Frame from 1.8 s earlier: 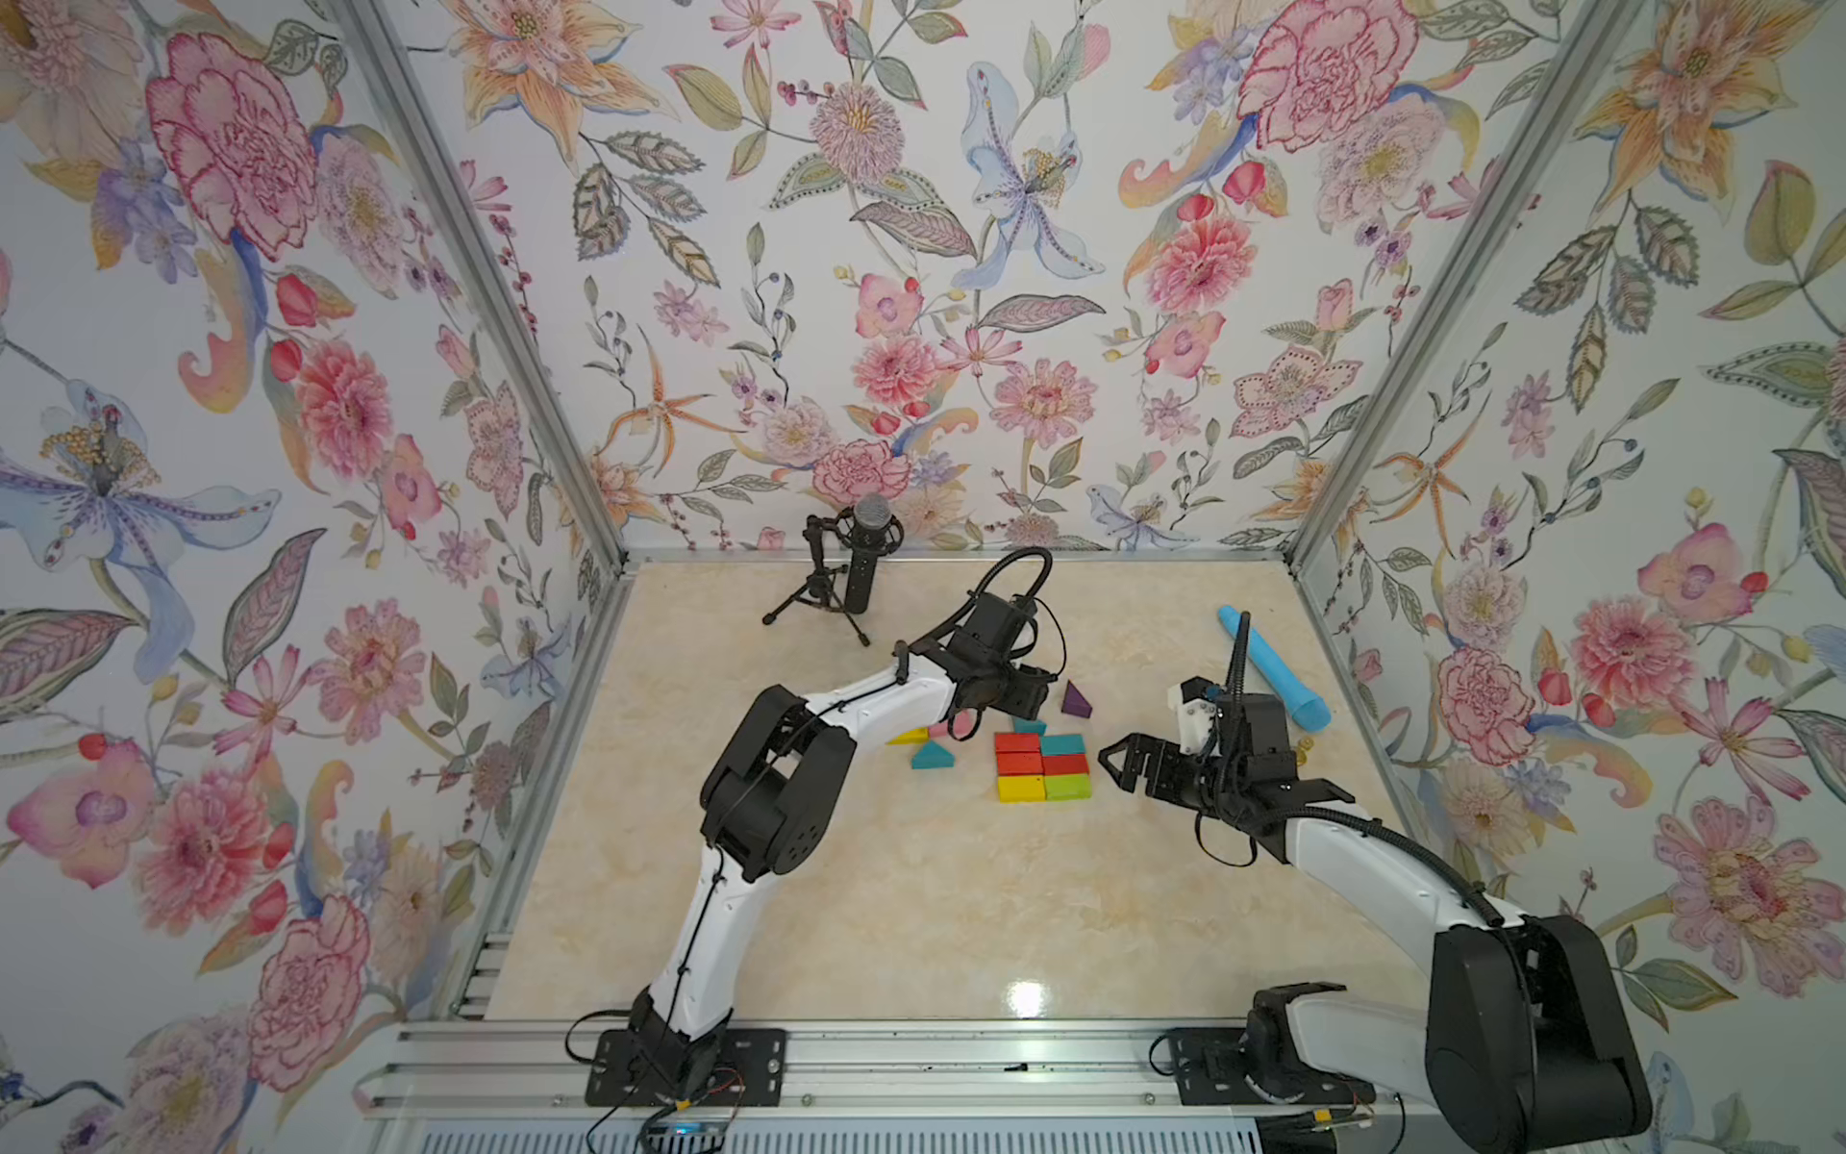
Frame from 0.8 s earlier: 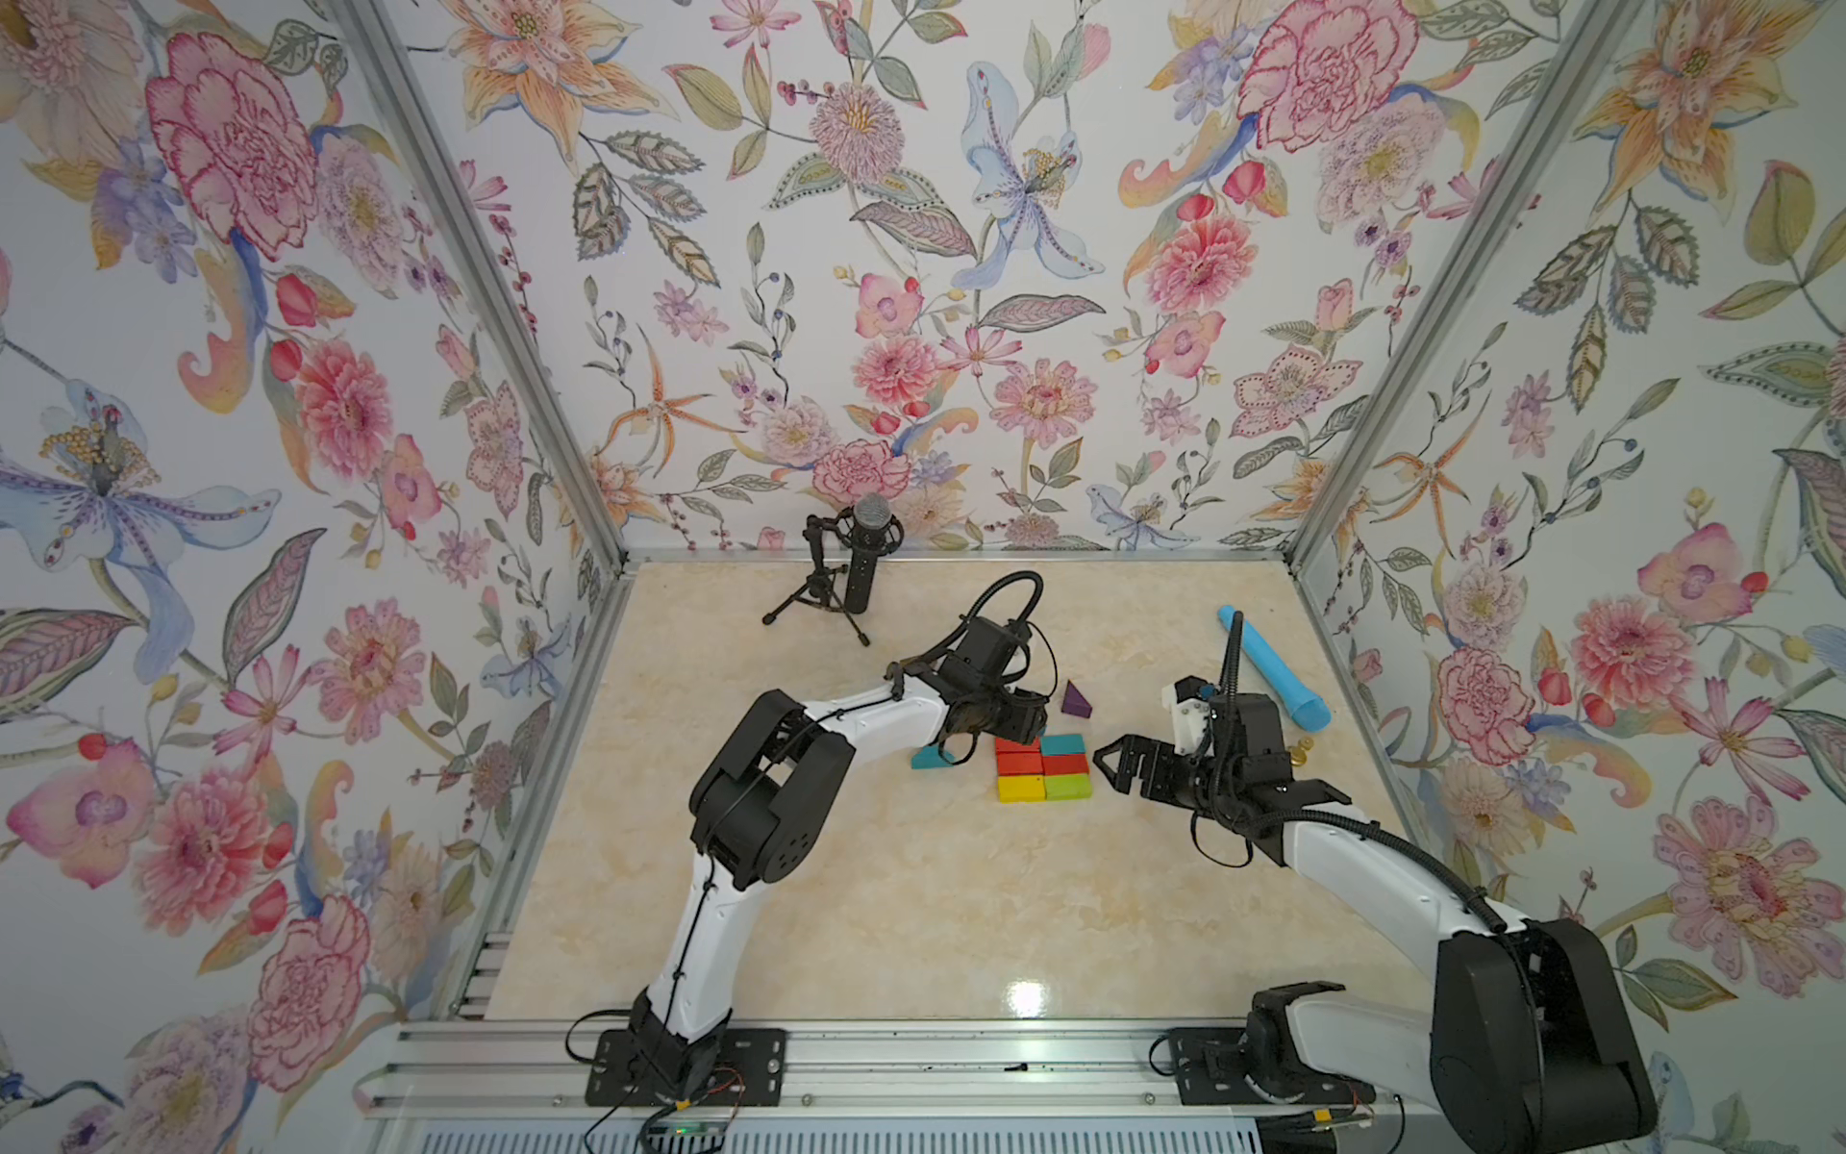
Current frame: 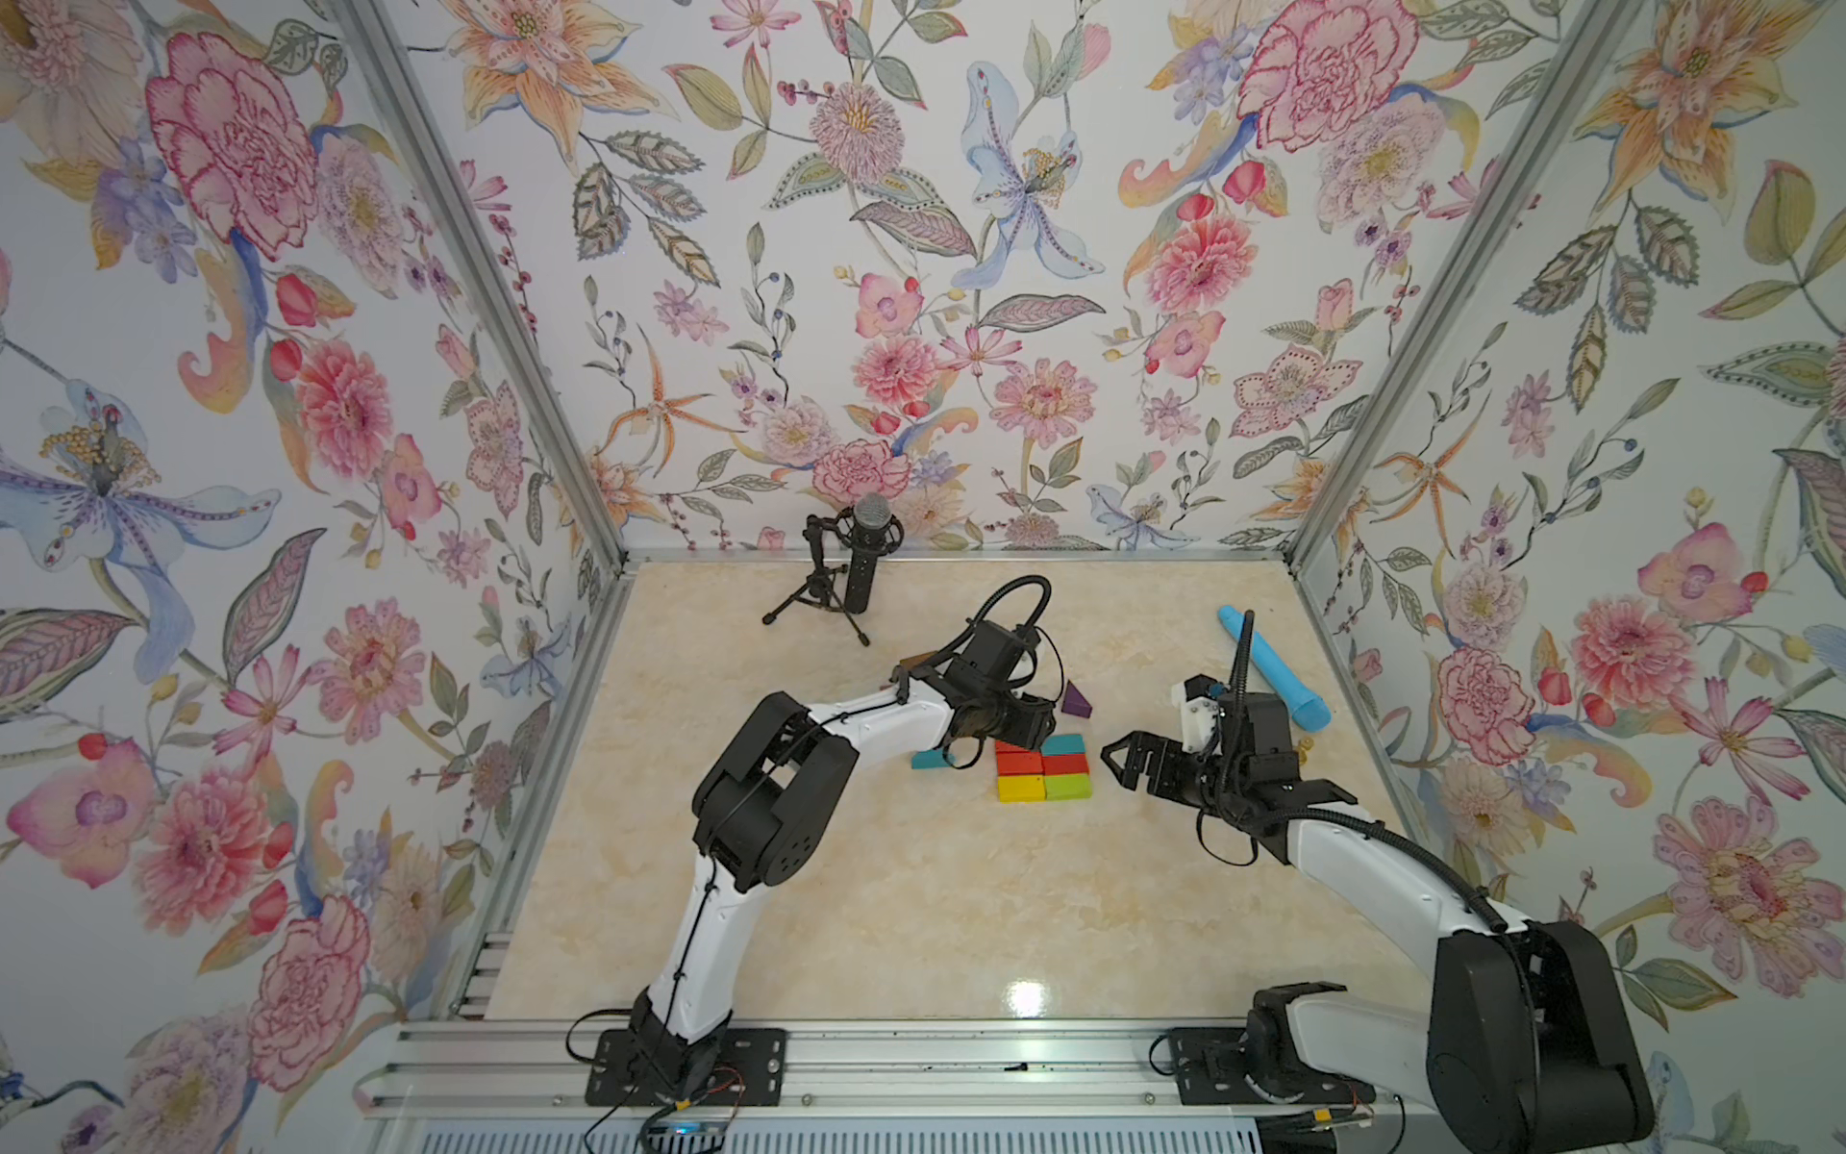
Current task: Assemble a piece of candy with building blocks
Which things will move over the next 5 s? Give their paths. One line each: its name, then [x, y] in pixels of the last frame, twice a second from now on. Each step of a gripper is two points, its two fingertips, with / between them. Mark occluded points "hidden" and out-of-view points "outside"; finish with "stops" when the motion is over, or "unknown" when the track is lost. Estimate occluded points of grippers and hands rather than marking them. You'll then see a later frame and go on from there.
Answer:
purple triangular block: [1076, 701] [1076, 701] [1076, 701] [1076, 701] [1076, 701] [1076, 701] [1076, 701] [1076, 701] [1076, 701] [1096, 708] [1112, 733]
robot's left gripper: [1019, 715]/[1055, 726] [1024, 719]/[1059, 729] [1031, 723]/[1064, 733] [1033, 725]/[1066, 735] [1029, 723]/[1066, 734] [983, 656]/[1036, 673] [960, 690]/[1010, 701] [958, 693]/[1006, 703] [952, 696]/[998, 704] stops
robot's right gripper: [1104, 753]/[1159, 769] [1108, 751]/[1163, 768] [1109, 748]/[1164, 765] [1113, 746]/[1167, 764] [1113, 745]/[1168, 763] [1082, 664]/[1141, 673] [1047, 674]/[1093, 671] [1060, 690]/[1097, 686] [1060, 703]/[1089, 698] [1073, 701]/[1092, 699] [1097, 703]/[1117, 701]

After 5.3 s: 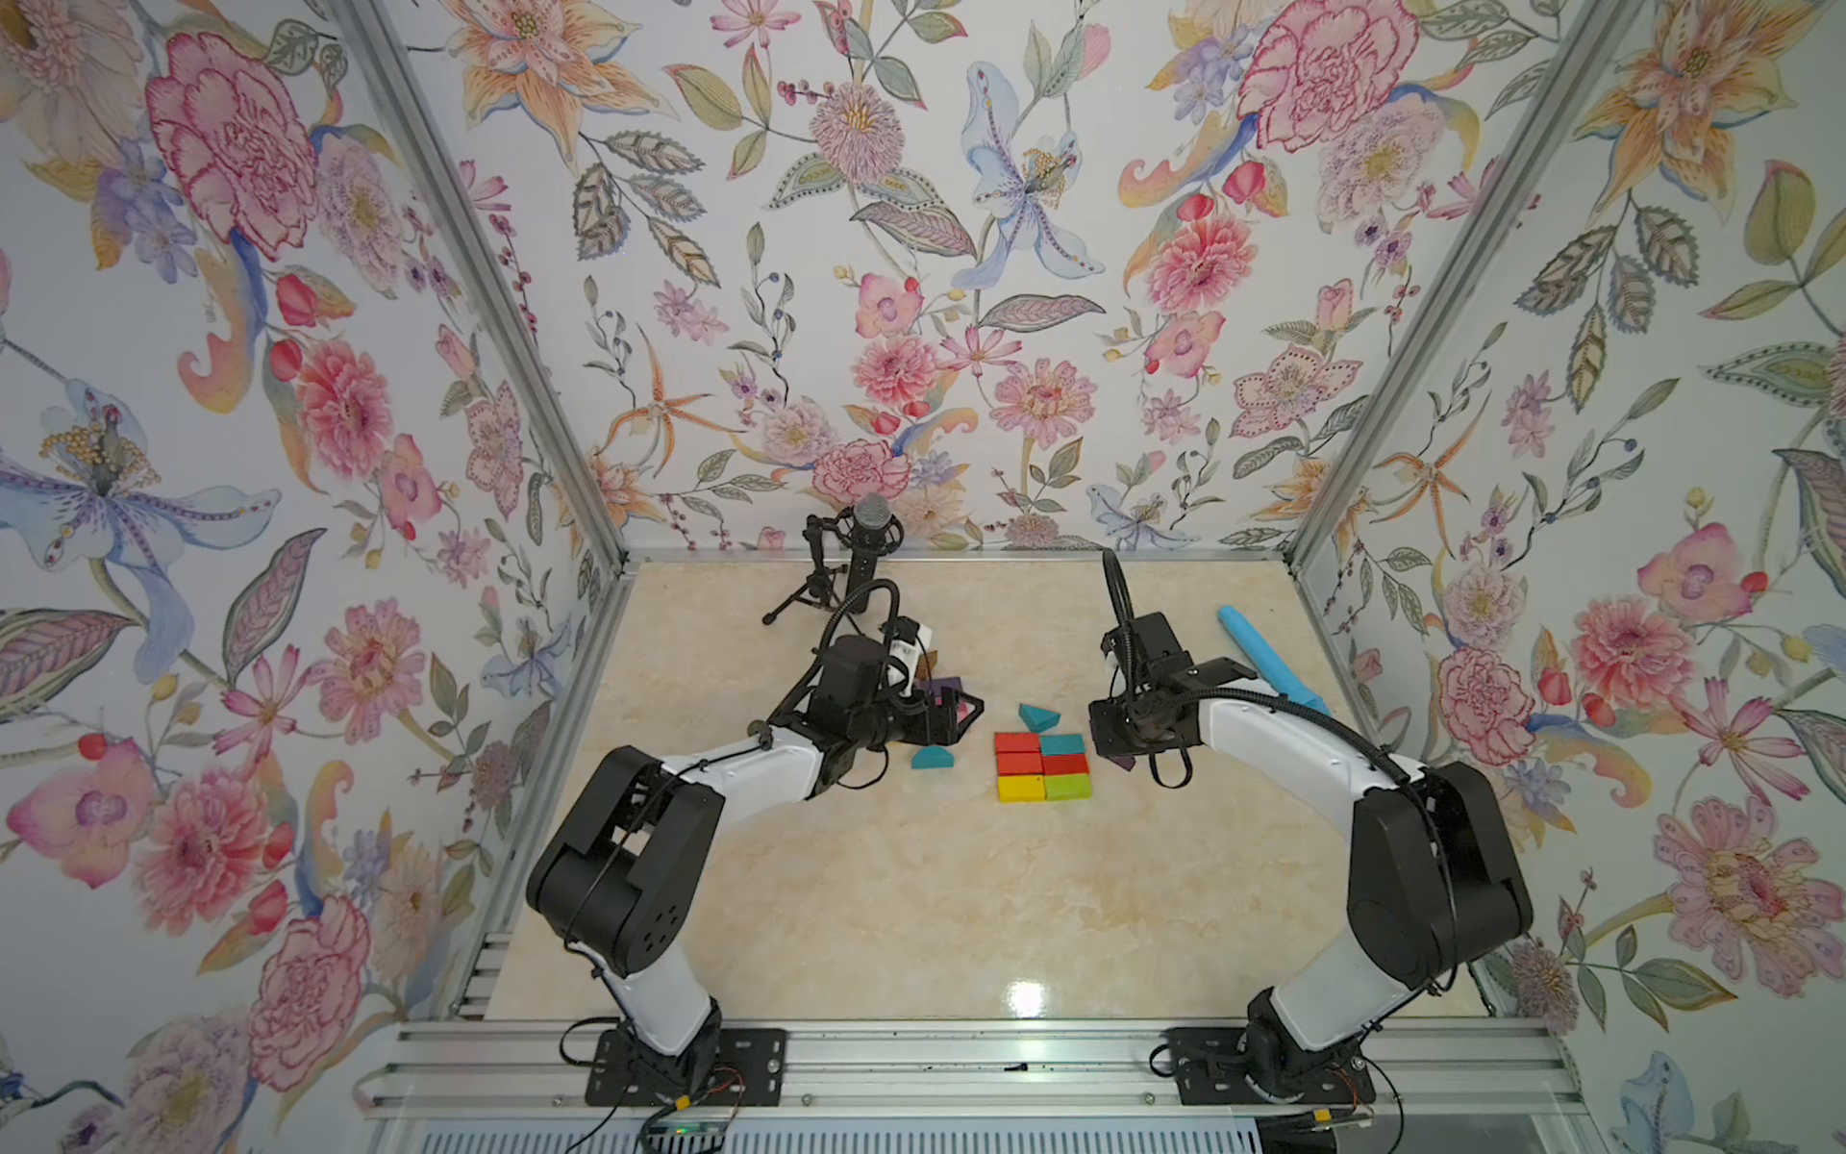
robot's left gripper: [936, 701]/[981, 705] [918, 704]/[965, 714] [908, 713]/[956, 722] [904, 715]/[953, 723] [899, 711]/[949, 719] [894, 714]/[946, 722] [883, 720]/[934, 726] [877, 719]/[928, 724] [866, 735]/[924, 741] stops
robot's right gripper: [1095, 739]/[1117, 737] [1046, 852]/[1069, 848] [1028, 871]/[1050, 866] [1016, 874]/[1046, 865] [1019, 869]/[1077, 855] [1029, 906]/[1088, 889] [980, 920]/[1030, 898] [990, 912]/[1046, 891] [1000, 883]/[1061, 856] [998, 895]/[1050, 869] [1003, 893]/[1041, 872]

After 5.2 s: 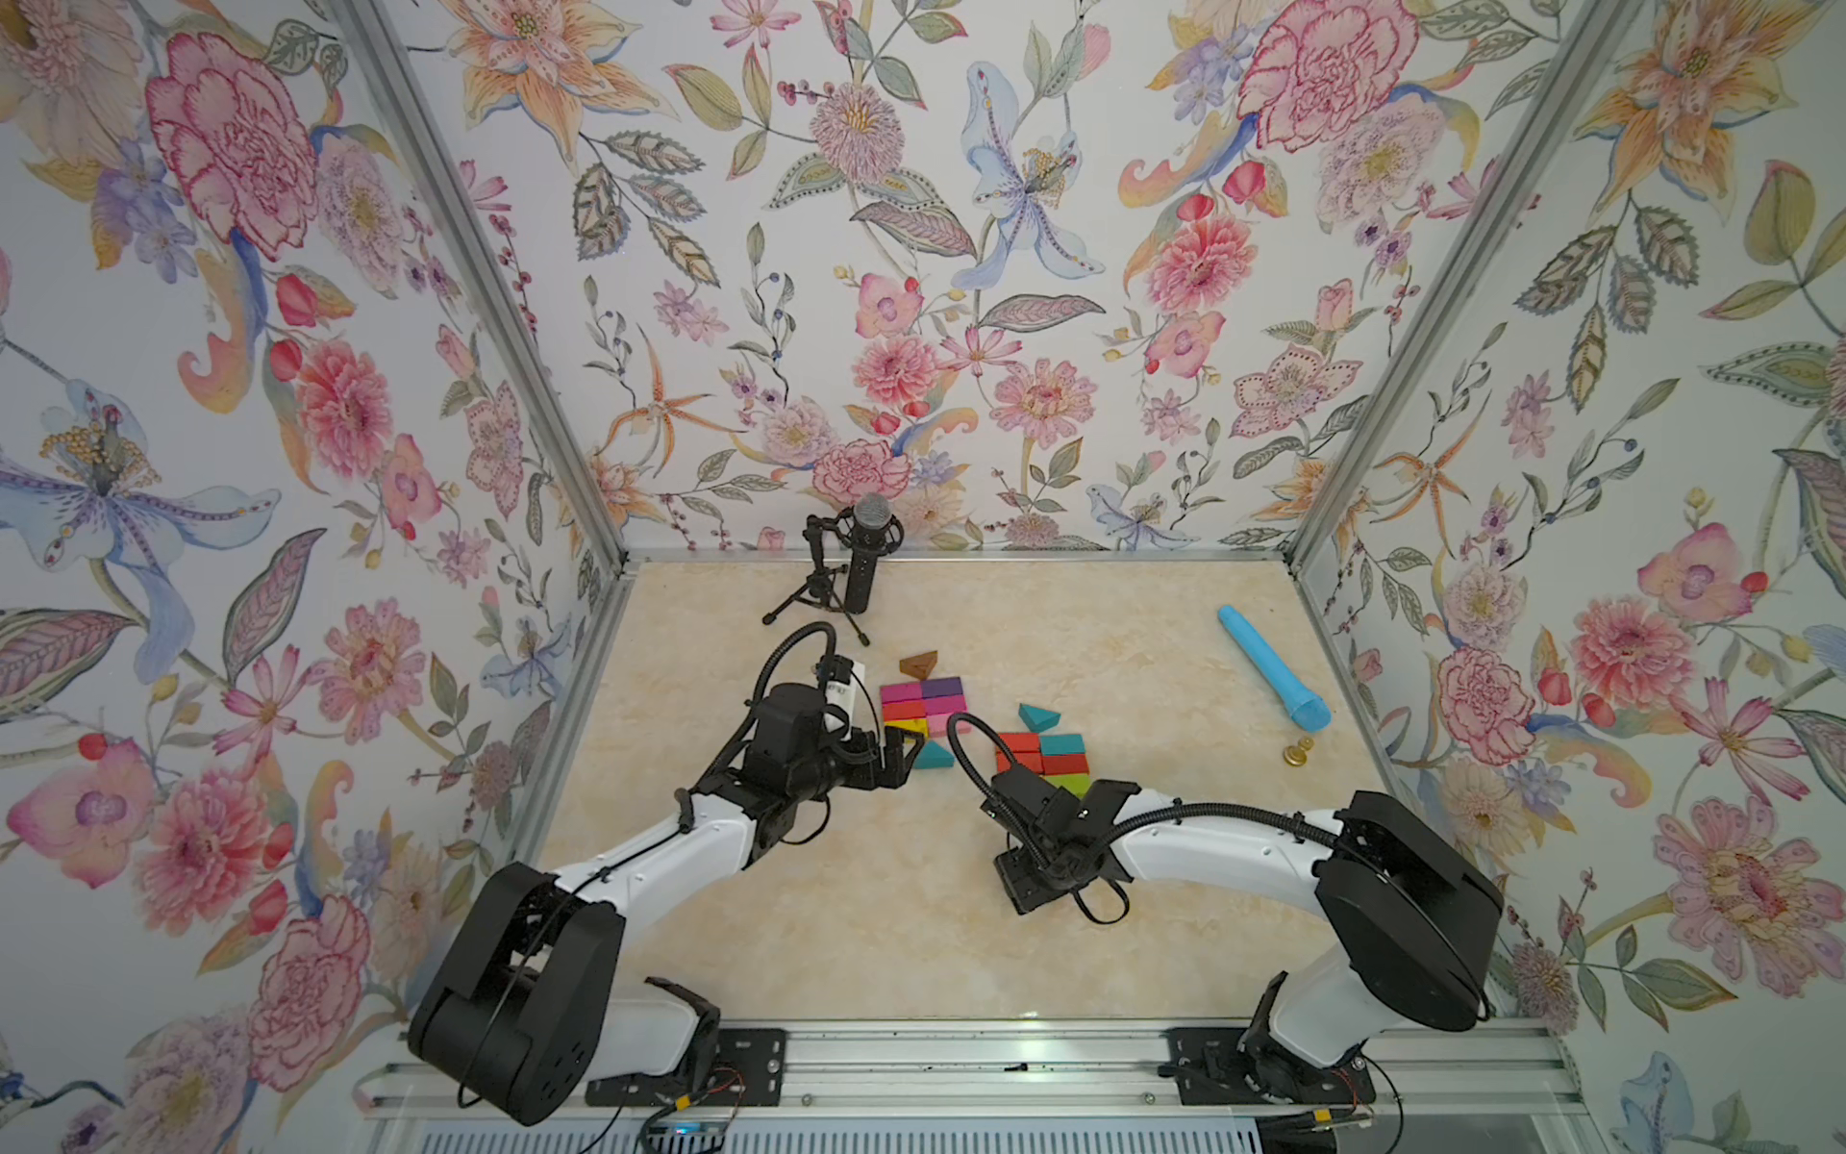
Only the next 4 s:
robot's left gripper: [863, 733]/[921, 739] [868, 726]/[924, 733] [864, 728]/[921, 737] [860, 728]/[917, 738] [859, 730]/[916, 739] [855, 726]/[913, 736] [747, 708]/[822, 703] [618, 744]/[694, 709] [629, 722]/[705, 702]
robot's right gripper: [1010, 889]/[1048, 870] [1041, 839]/[1083, 831] [1037, 832]/[1080, 828] [1031, 831]/[1073, 827] [1027, 831]/[1073, 827] [1013, 836]/[1083, 827] [1148, 709]/[1228, 723] [1176, 729]/[1246, 733] [1172, 713]/[1244, 713]

